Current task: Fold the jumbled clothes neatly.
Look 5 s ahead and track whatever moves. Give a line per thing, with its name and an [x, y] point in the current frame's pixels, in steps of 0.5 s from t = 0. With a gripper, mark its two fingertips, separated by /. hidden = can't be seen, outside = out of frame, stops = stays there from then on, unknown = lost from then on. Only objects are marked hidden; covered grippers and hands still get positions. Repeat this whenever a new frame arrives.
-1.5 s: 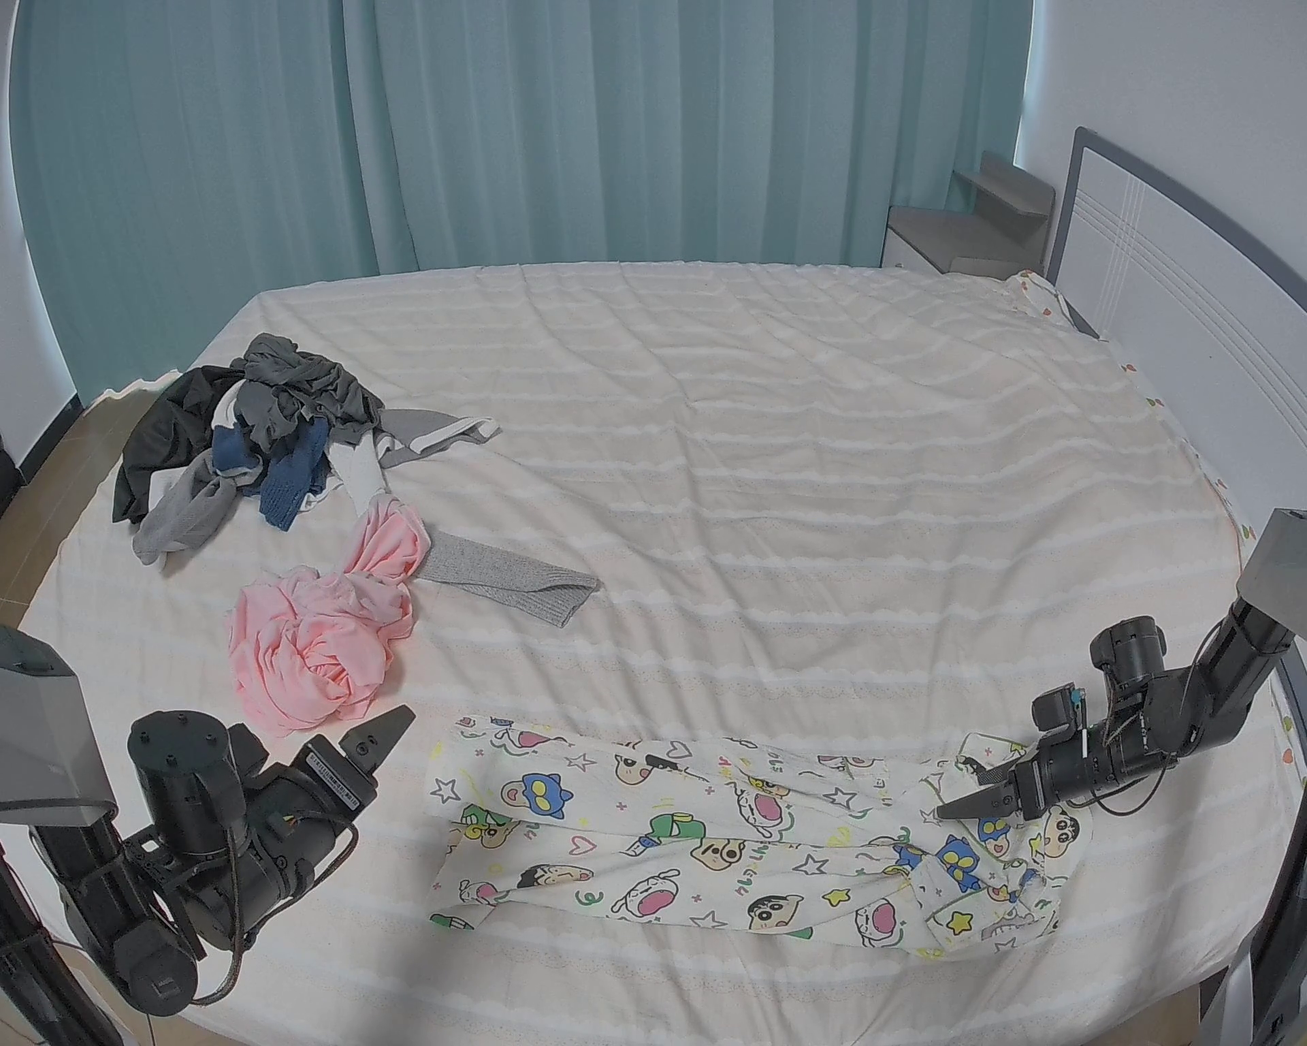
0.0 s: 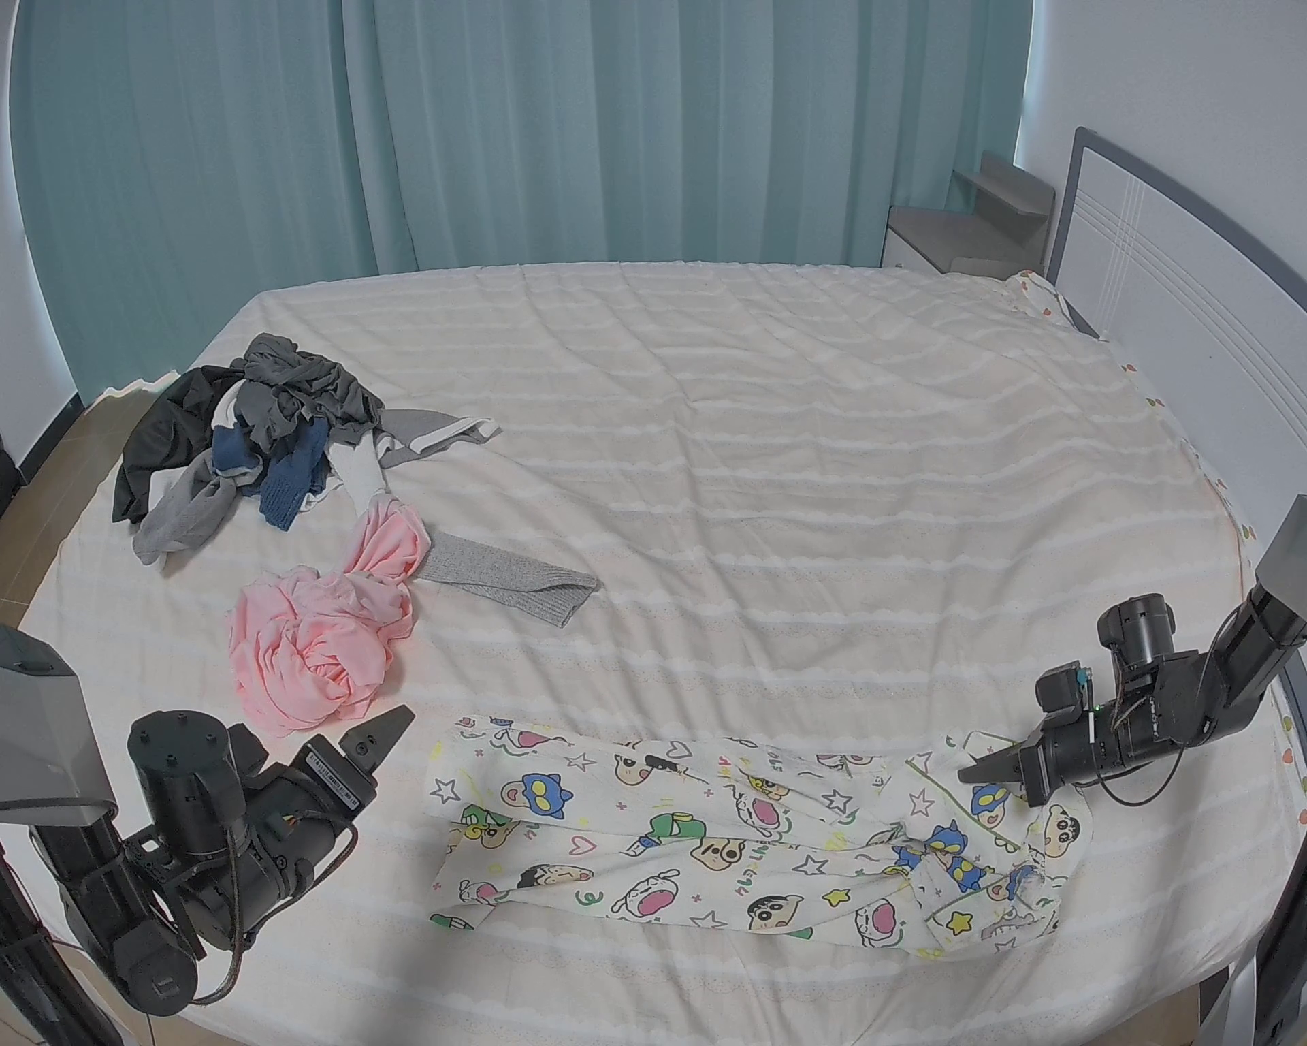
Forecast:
robot's left gripper: [348, 777]/[400, 713] [347, 777]/[400, 713] [346, 777]/[399, 712] [346, 777]/[399, 712] [347, 777]/[399, 712] [348, 778]/[401, 714] [356, 797]/[427, 754] [400, 799]/[484, 776] [419, 800]/[511, 787] [421, 677]/[513, 659] [497, 708]/[583, 673]
robot's right gripper: [959, 765]/[961, 763] [958, 756]/[960, 754] [997, 771]/[999, 769] [996, 754]/[999, 752] [976, 744]/[978, 741] [949, 749]/[952, 747] [949, 765]/[996, 721] [1048, 693]/[1085, 668] [1147, 689]/[1186, 664] [1175, 707]/[1214, 680] [1174, 714]/[1213, 687]

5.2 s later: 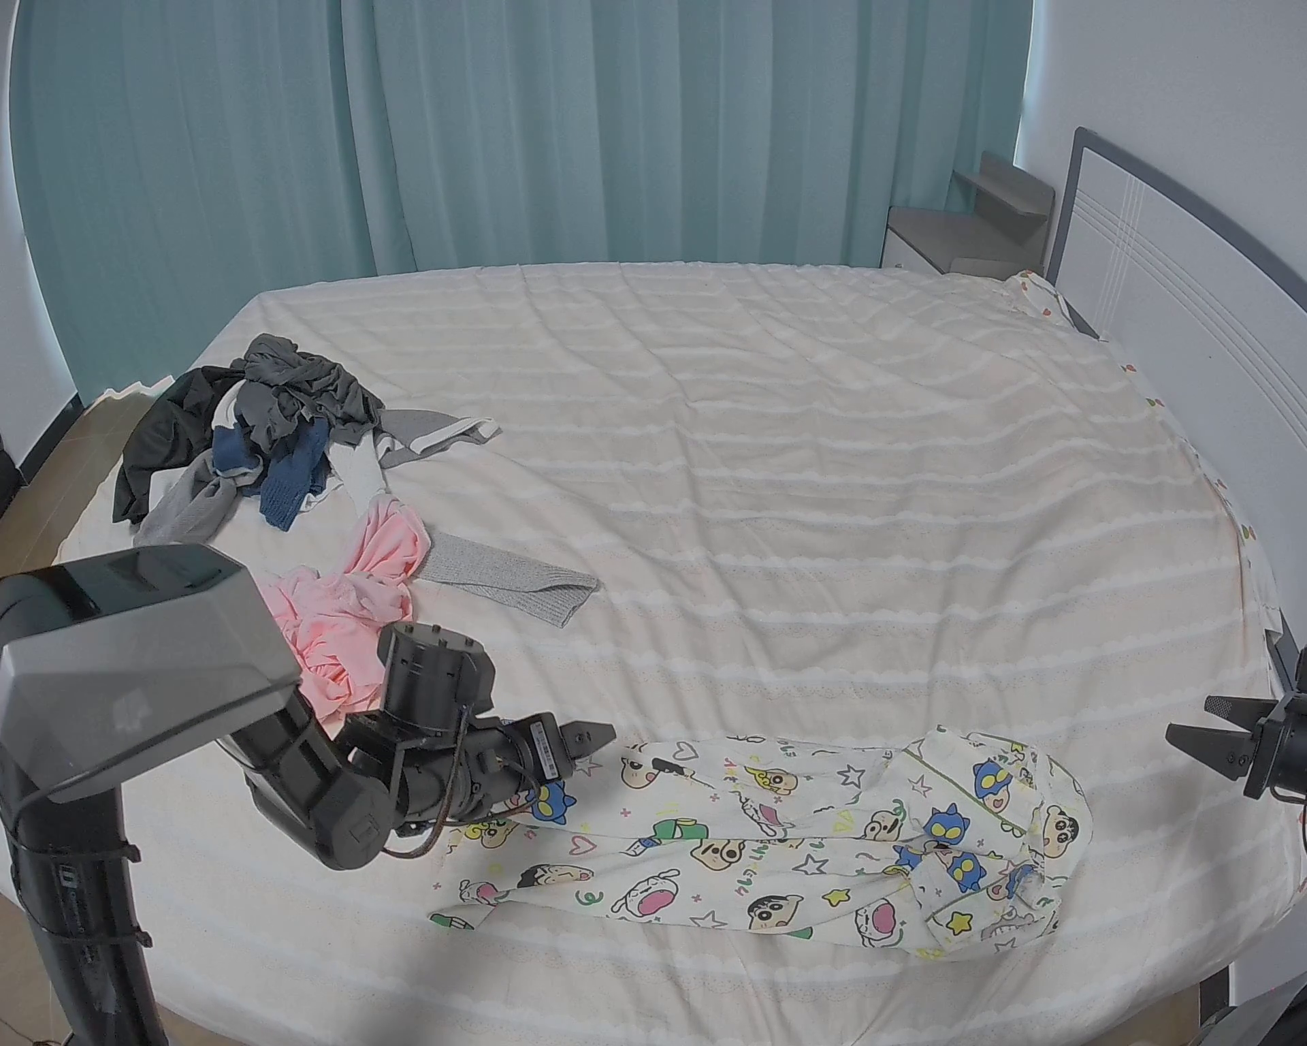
white cartoon-print garment: [760, 836] [760, 836] [760, 836] [760, 836] [760, 836] [760, 836] [760, 836] [758, 836] [745, 840] [715, 840] [656, 841]
robot's left gripper: [519, 754]/[604, 725] [517, 802]/[603, 778] [500, 740]/[590, 711] [441, 780]/[534, 780] [431, 813]/[521, 816] [442, 822]/[529, 824] [465, 828]/[552, 827] [513, 839]/[523, 839] [492, 837]/[497, 837] [441, 822]/[446, 821] [365, 809]/[369, 808]

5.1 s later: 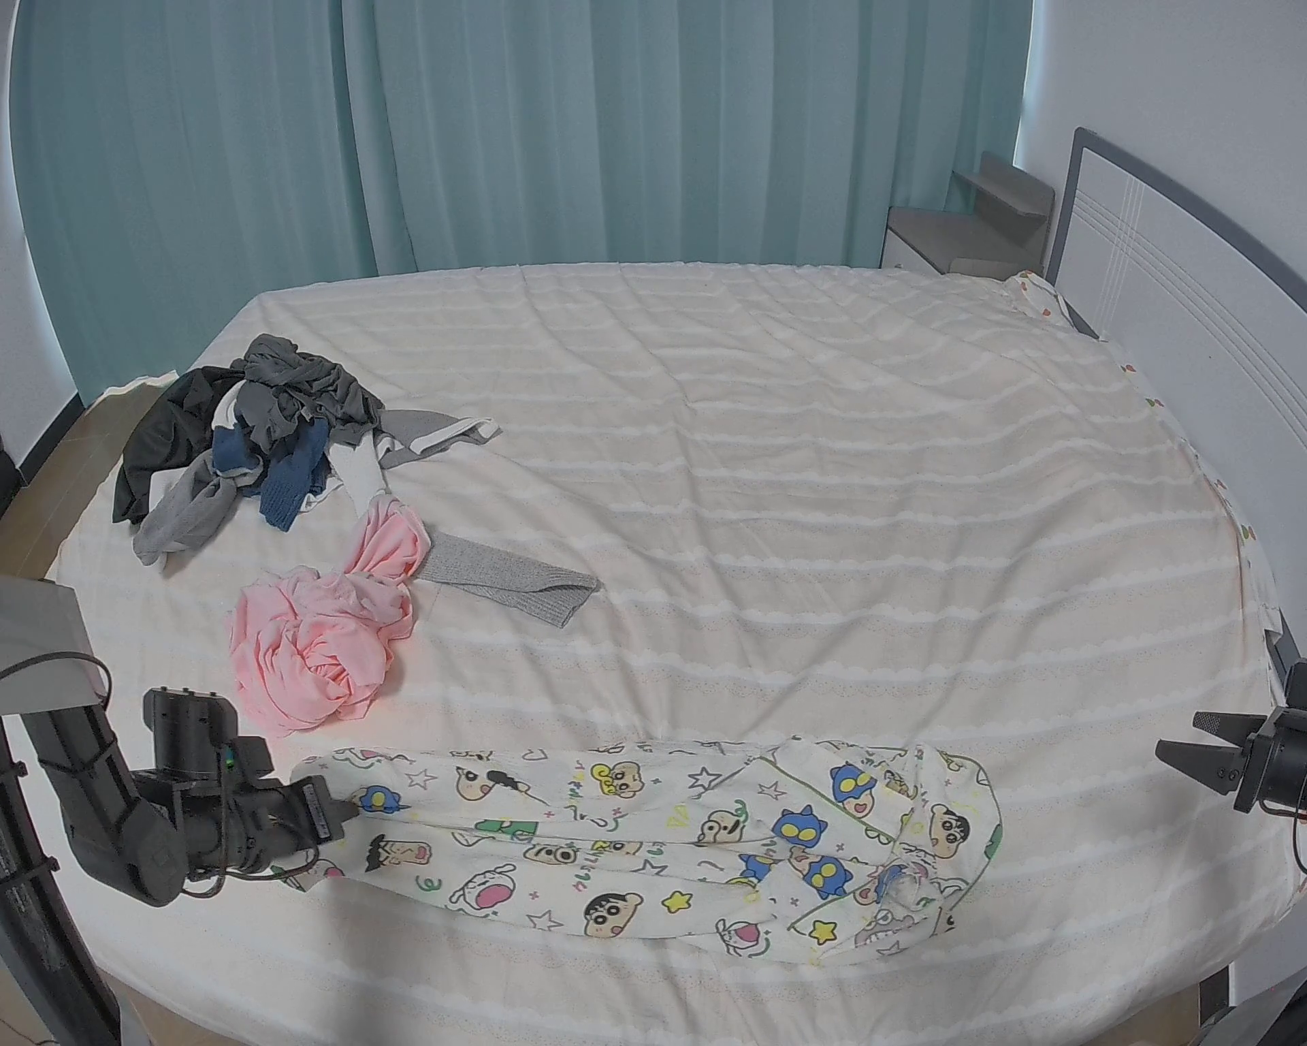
white cartoon-print garment: [643, 842] [555, 842] [498, 831] [523, 815] [609, 797] [626, 808] [644, 819] [658, 827] stops
robot's left gripper: [346, 808]/[350, 807] [242, 782]/[245, 780] [176, 735]/[178, 733] [324, 708]/[327, 706] [587, 643]/[592, 642] [738, 689]/[744, 688] [702, 706]/[806, 687] [670, 695]/[788, 672] [448, 695]/[549, 651] [336, 787]/[397, 717] [325, 799]/[378, 729]
robot's right gripper: [1159, 739]/[1197, 711] [1160, 739]/[1198, 711] [1160, 738]/[1198, 710] [1160, 734]/[1198, 706] [1159, 735]/[1197, 709] [1157, 736]/[1195, 710] [1156, 738]/[1194, 713] [1152, 744]/[1190, 718] [1041, 753]/[1088, 706] [810, 720]/[885, 666] [701, 768]/[780, 709]

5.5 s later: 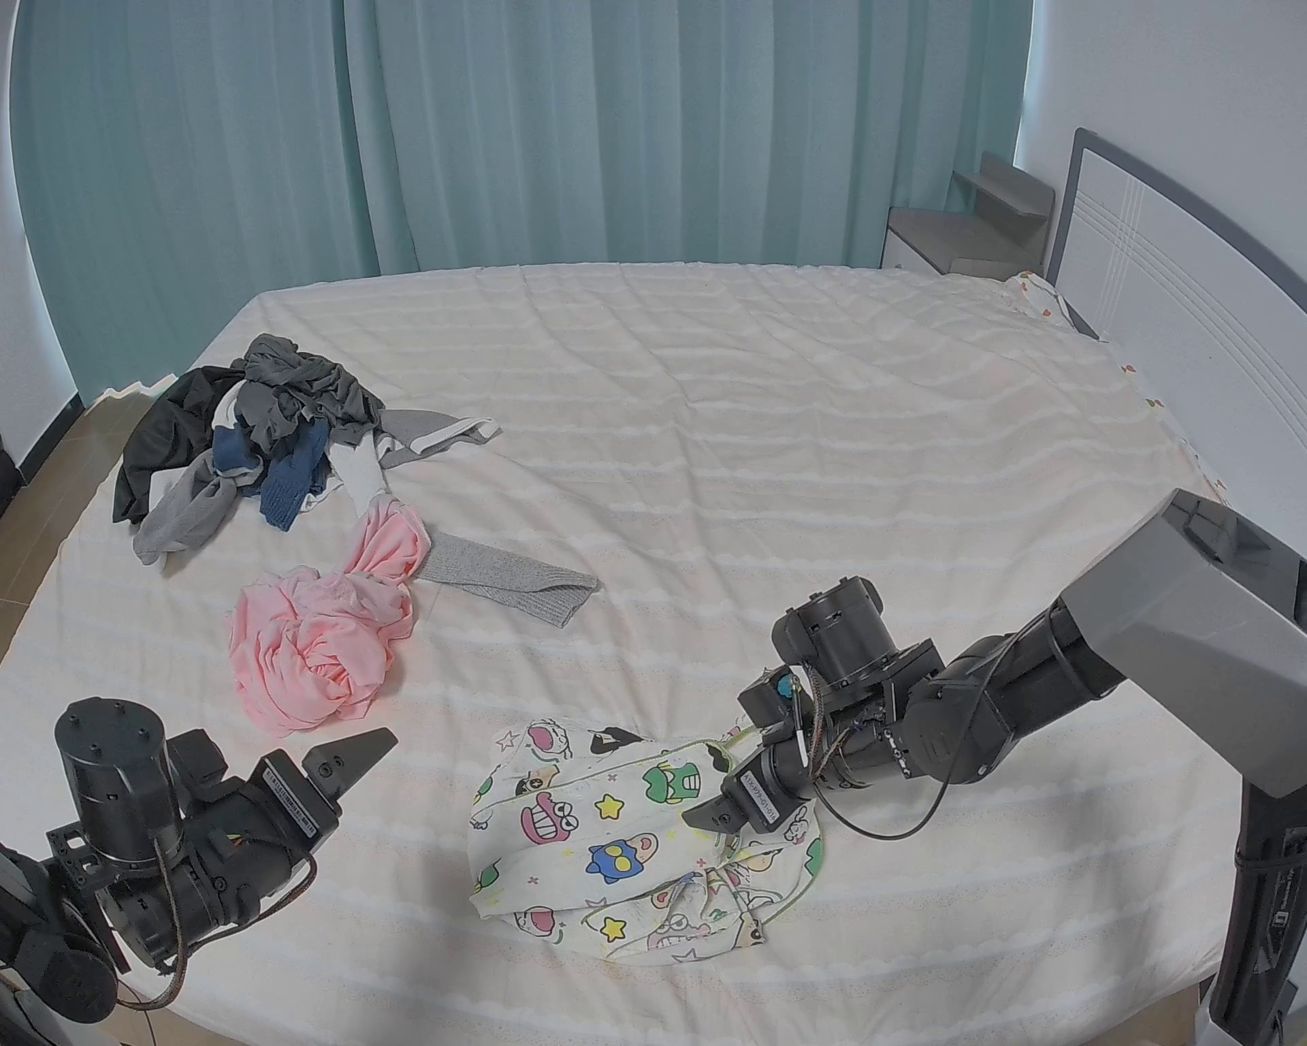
robot's left gripper: [328, 808]/[383, 739] [328, 809]/[383, 740] [329, 810]/[384, 742] [329, 812]/[385, 745] [331, 817]/[388, 750] [336, 823]/[394, 758] stops
robot's right gripper: [683, 802]/[758, 738] [751, 774]/[754, 771] [795, 733]/[799, 731] [805, 751]/[807, 748] [814, 765]/[816, 761] [789, 751]/[792, 748] [783, 753]/[835, 688] [797, 773]/[860, 737] [806, 767]/[882, 772] [804, 792]/[879, 795] [835, 804]/[844, 804]

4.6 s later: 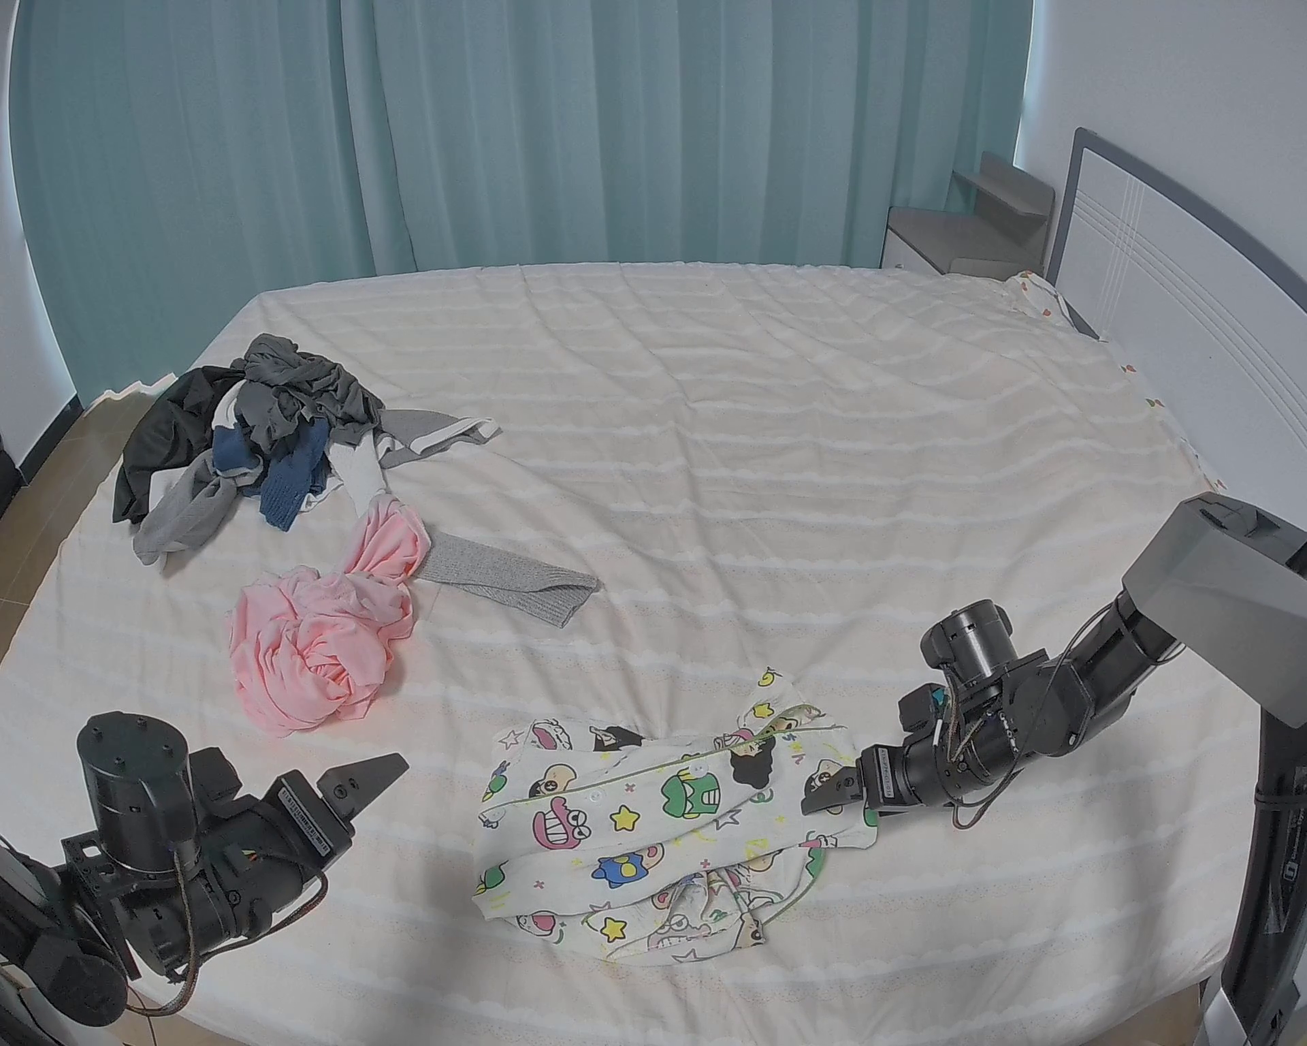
robot's left gripper: [337, 828]/[395, 764] [337, 829]/[396, 765] [336, 828]/[395, 764] [336, 828]/[395, 764] [336, 827]/[394, 763] [336, 827]/[395, 763] [354, 837]/[417, 776] [411, 841]/[496, 801] [456, 836]/[544, 807] [498, 828]/[578, 802] [540, 830]/[548, 827]
robot's right gripper: [802, 797]/[877, 799] [841, 803]/[844, 803] [859, 807]/[862, 807] [900, 832]/[903, 832] [922, 891]/[925, 890] [922, 906]/[925, 905] [998, 829]/[1001, 828] [1166, 726]/[1185, 727] [1184, 698]/[1220, 705] [1179, 708]/[1215, 714] [1177, 712]/[1213, 717]

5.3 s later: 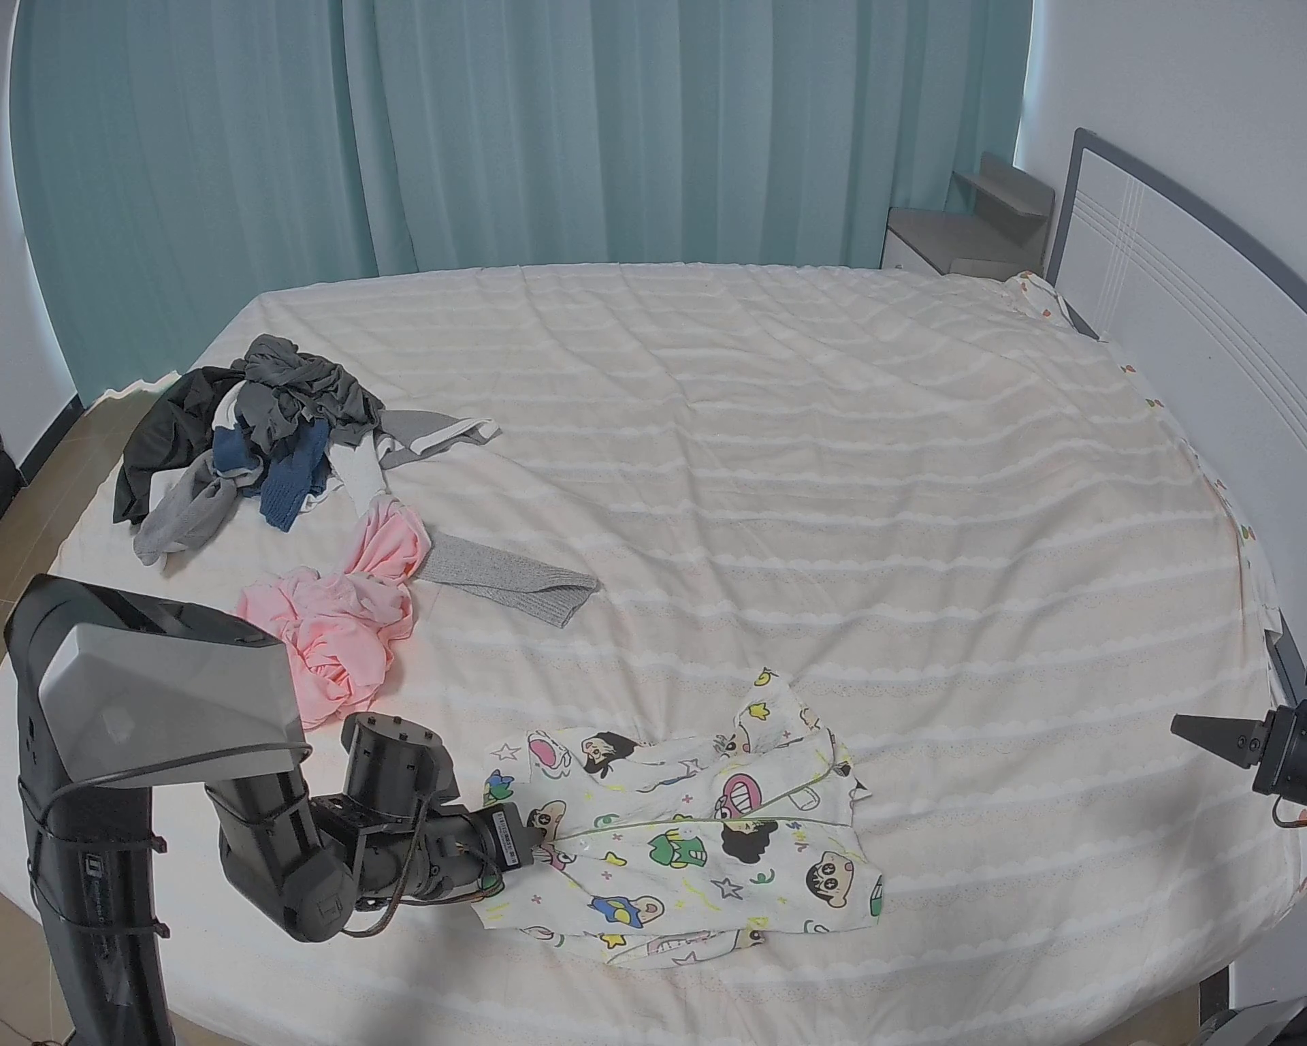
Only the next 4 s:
white cartoon-print garment: [670, 838] [571, 838] [426, 821] [370, 822] stops
robot's left gripper: [530, 833]/[537, 831] [423, 809]/[429, 806] [260, 798]/[263, 793] [195, 833]/[213, 784] [137, 775]/[162, 713] [110, 642]/[117, 632] [184, 927]/outside outside [114, 881]/[186, 1006]
robot's right gripper: [1176, 713]/[1212, 718] [1173, 715]/[1209, 721] [1172, 716]/[1208, 722] [1174, 714]/[1210, 720] [1180, 710]/[1216, 713] [1187, 738]/[1225, 730] [1177, 862]/[1209, 797] outside/[1193, 923] [1177, 942]/[1243, 856]

